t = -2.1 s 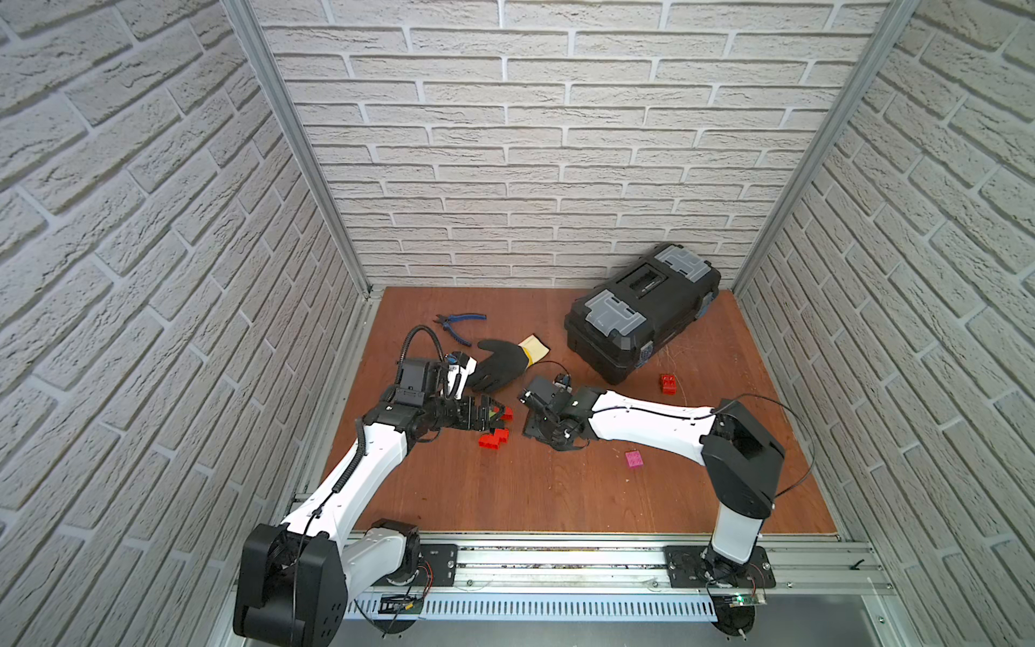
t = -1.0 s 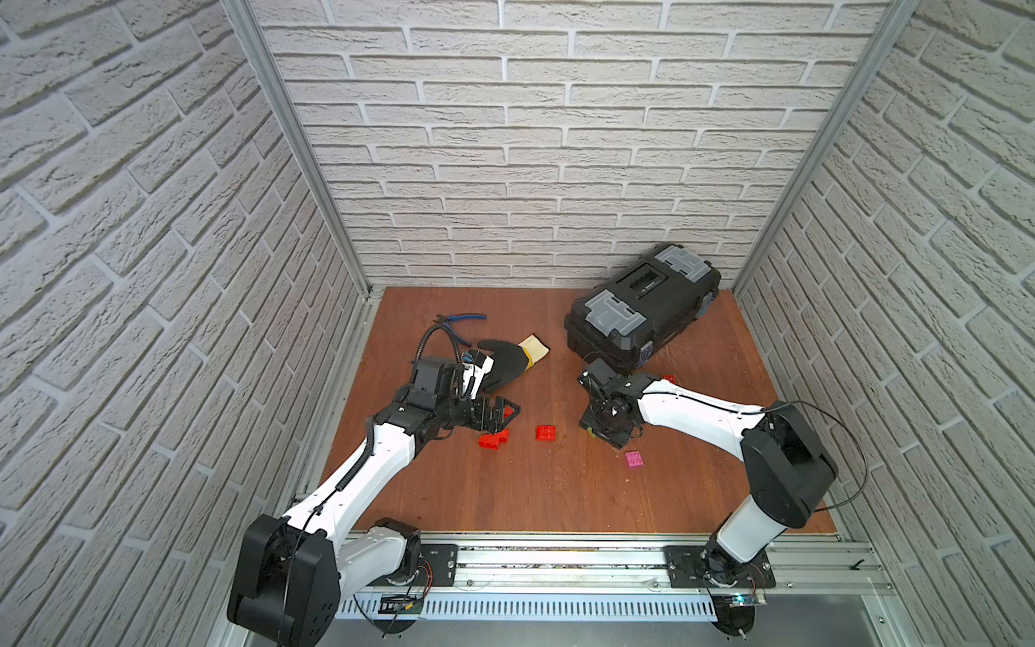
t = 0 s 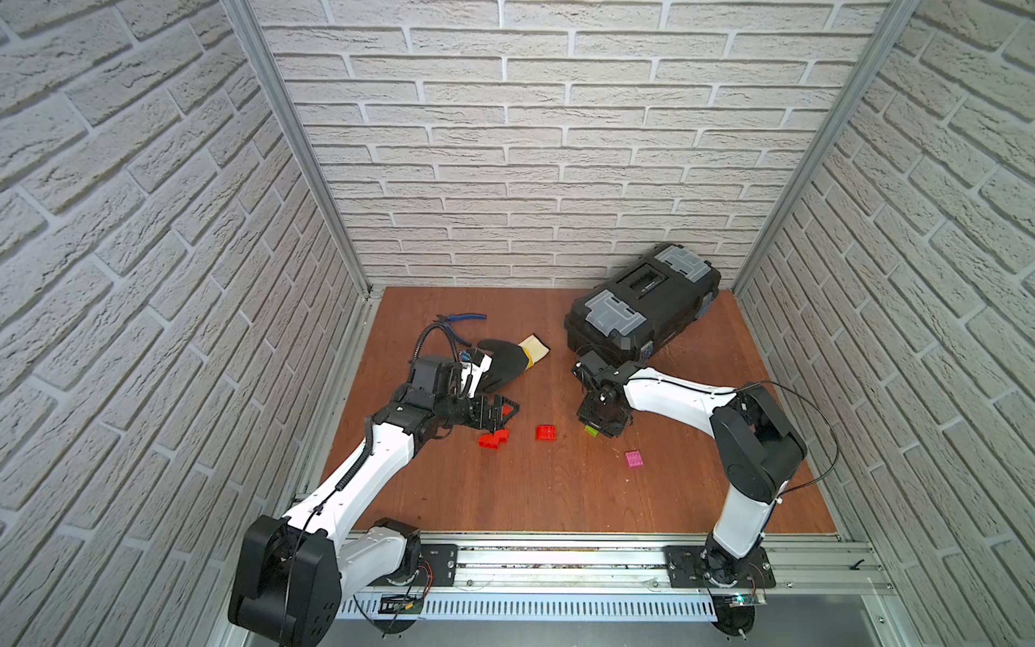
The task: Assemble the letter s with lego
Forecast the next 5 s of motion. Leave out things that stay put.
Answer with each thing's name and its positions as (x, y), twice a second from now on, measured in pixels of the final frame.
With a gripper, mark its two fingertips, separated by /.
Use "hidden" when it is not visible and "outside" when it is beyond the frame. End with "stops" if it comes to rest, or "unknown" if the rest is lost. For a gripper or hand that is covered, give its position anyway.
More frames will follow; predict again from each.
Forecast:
lime green lego brick: (592, 430) hidden hidden hidden (559, 429) stops
robot's left gripper: (488, 402)/(517, 408) (488, 402)/(517, 408) (483, 400)/(513, 405) (480, 401)/(509, 404) (479, 401)/(509, 404) (480, 401)/(509, 404) (480, 401)/(509, 404) (480, 401)/(509, 404) (480, 401)/(509, 404) (467, 399)/(498, 399) (437, 386)/(476, 387)
robot's right gripper: (589, 421)/(603, 429) (591, 423)/(603, 429) (574, 417)/(587, 419) (555, 423)/(568, 422) (552, 429)/(565, 429) (551, 430)/(564, 430) (550, 429)/(563, 430) (550, 429)/(563, 429) (548, 426)/(566, 425) (552, 407)/(576, 404) (558, 405)/(588, 399)

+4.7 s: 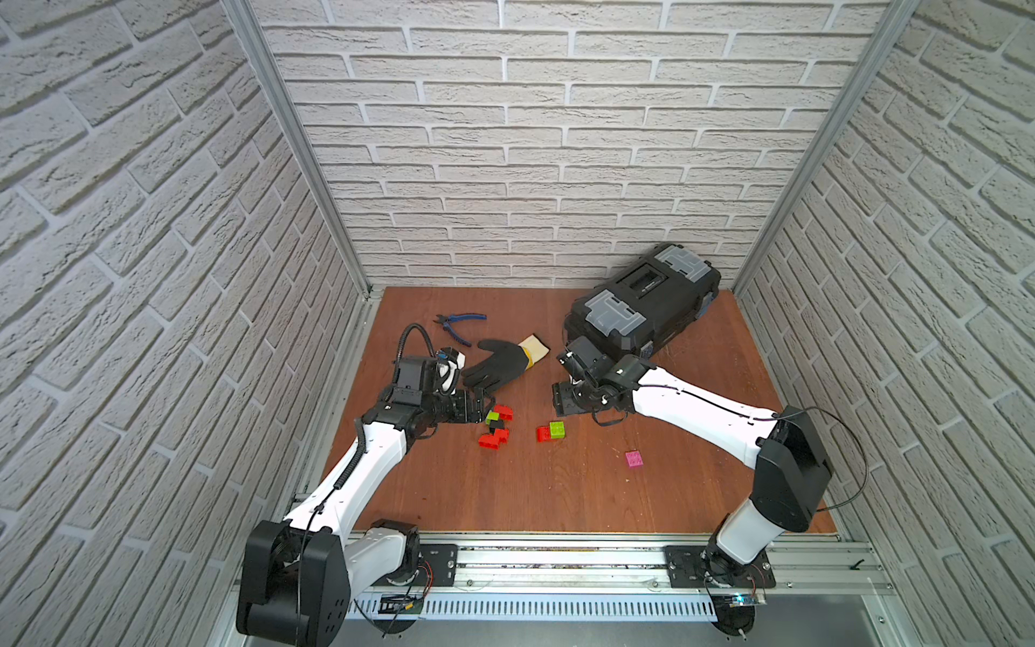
robot's left gripper: (460, 400)/(493, 400) (415, 388)/(455, 386) (390, 395)/(427, 392) (393, 388)/(421, 387) (398, 390)/(417, 390) (399, 391)/(413, 391) (405, 392)/(418, 391) (438, 382)/(452, 381) (491, 390)/(505, 390) (527, 406)/(541, 407) (536, 413)/(550, 413)
robot's right gripper: (555, 402)/(582, 398) (559, 402)/(589, 395) (568, 400)/(596, 393) (567, 402)/(595, 395) (561, 404)/(586, 396) (560, 405)/(584, 398) (561, 404)/(586, 398) (567, 406)/(593, 402) (578, 415)/(605, 413) (592, 424)/(620, 423) (600, 430)/(628, 430)

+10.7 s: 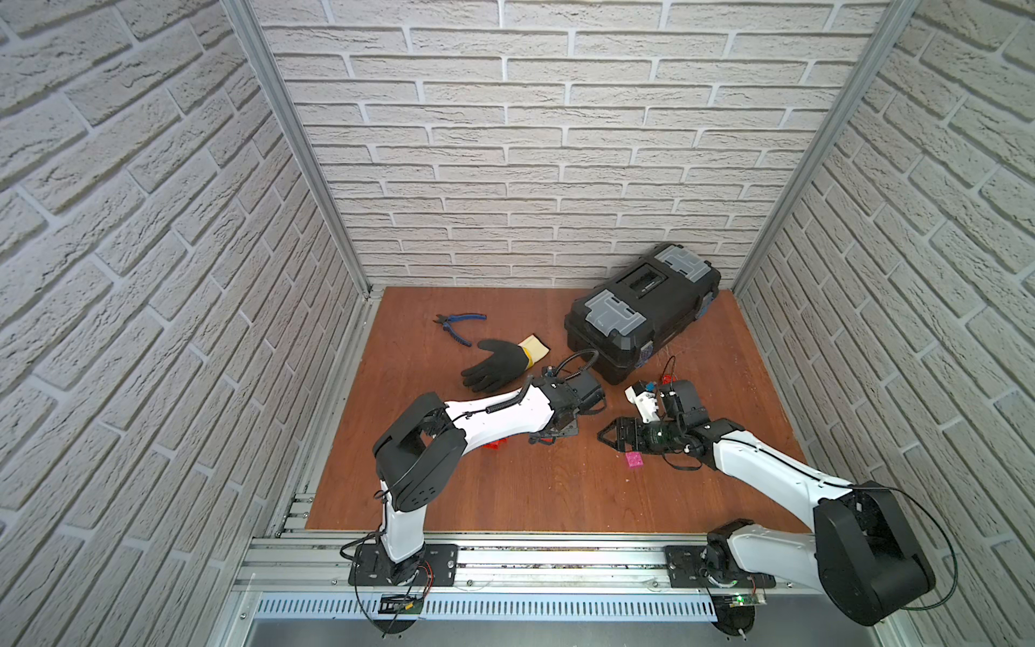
pink lego brick: (634, 459) (634, 459) (634, 459) (634, 459) hidden hidden hidden hidden hidden hidden (576, 467)
robot's left gripper: (543, 425)/(556, 424) (541, 424)/(557, 424) (537, 416)/(563, 416) (516, 394)/(557, 396) (499, 394)/(539, 394) (496, 398)/(536, 398) (489, 399)/(528, 399) (475, 402)/(515, 400) (475, 407)/(515, 406) (481, 410)/(520, 409) (505, 414)/(543, 418)
robot's right gripper: (599, 437)/(625, 440) (602, 439)/(629, 441) (611, 442)/(642, 444) (620, 451)/(648, 449) (623, 457)/(644, 454) (627, 459)/(641, 457) (606, 459)/(620, 458) (572, 467)/(586, 465) (566, 469)/(584, 467) (566, 457)/(596, 455) (616, 418)/(651, 417)

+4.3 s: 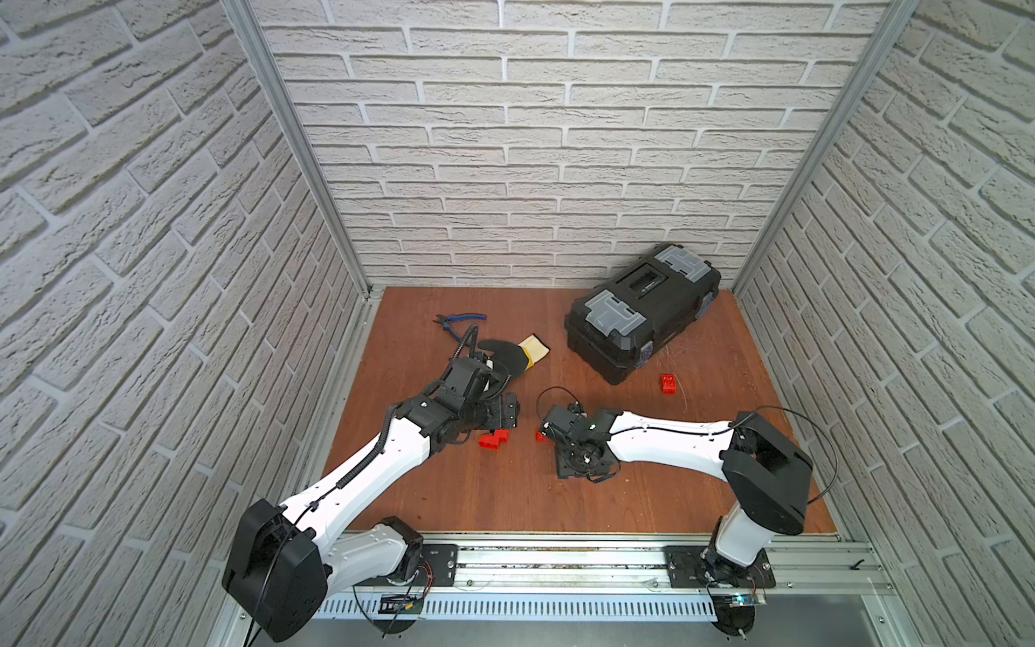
red lego brick: (668, 383) (668, 383) hidden hidden (668, 383) hidden hidden hidden hidden (600, 438) hidden
robot's left gripper: (478, 408)/(517, 407) (495, 414)/(533, 416) (521, 410)/(559, 416) (534, 414)/(570, 420) (535, 414)/(571, 419) (535, 413)/(571, 418) (535, 413)/(571, 418) (527, 413)/(564, 418) (508, 409)/(544, 414) (496, 420)/(532, 425) (492, 422)/(527, 426)
robot's right gripper: (562, 467)/(588, 466) (594, 430)/(627, 429) (639, 406)/(676, 405) (657, 389)/(688, 390) (655, 380)/(679, 381) (660, 378)/(679, 379) (663, 382)/(676, 382) (663, 378)/(675, 378) (628, 398)/(638, 391) (599, 438)/(603, 424) (595, 468)/(593, 453)

